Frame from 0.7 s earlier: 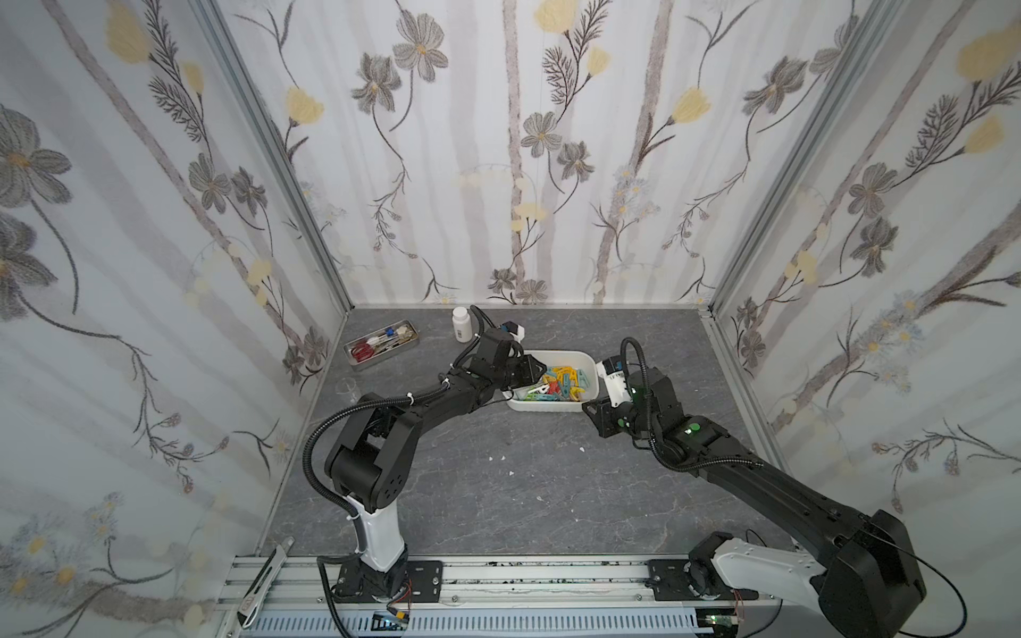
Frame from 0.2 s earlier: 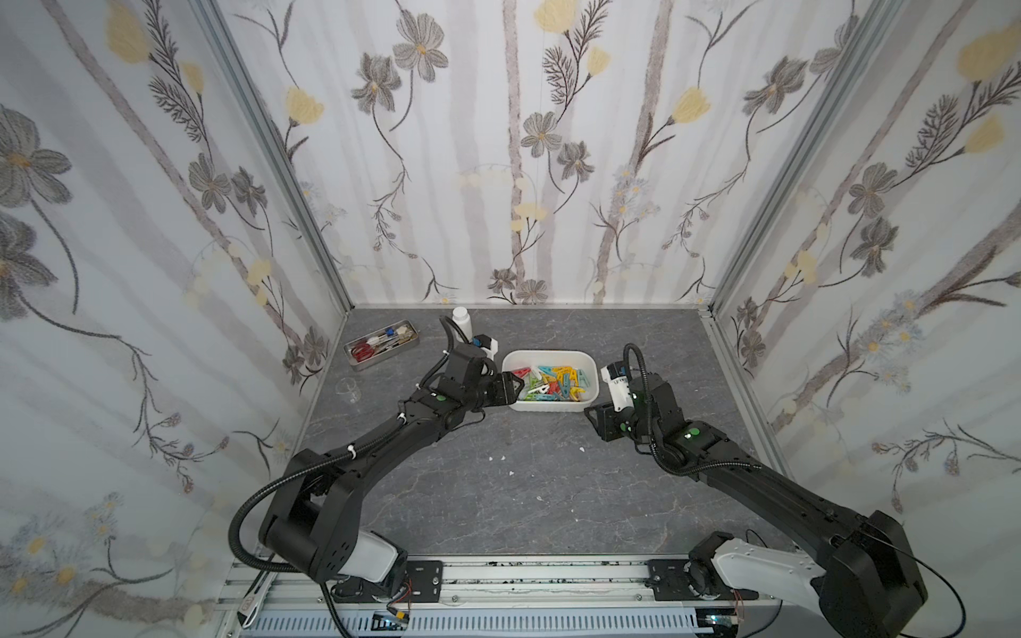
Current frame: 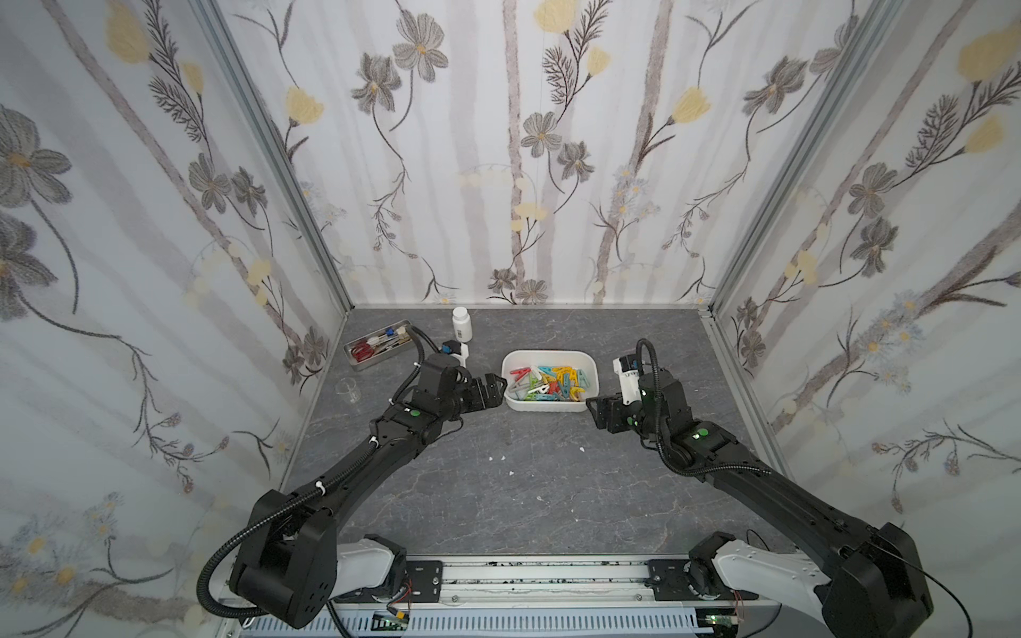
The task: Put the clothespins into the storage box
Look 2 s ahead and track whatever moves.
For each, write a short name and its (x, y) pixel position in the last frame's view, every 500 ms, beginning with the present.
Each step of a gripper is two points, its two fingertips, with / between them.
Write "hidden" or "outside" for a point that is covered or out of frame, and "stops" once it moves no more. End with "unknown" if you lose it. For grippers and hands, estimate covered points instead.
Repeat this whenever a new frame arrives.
robot's left gripper: (470, 389)/(504, 382) (395, 386)/(435, 377) (377, 405)/(417, 395) (377, 394)/(415, 385) (376, 393)/(415, 383)
robot's right gripper: (587, 401)/(615, 396) (642, 361)/(685, 357) (662, 399)/(703, 404) (666, 385)/(705, 391) (662, 385)/(701, 390)

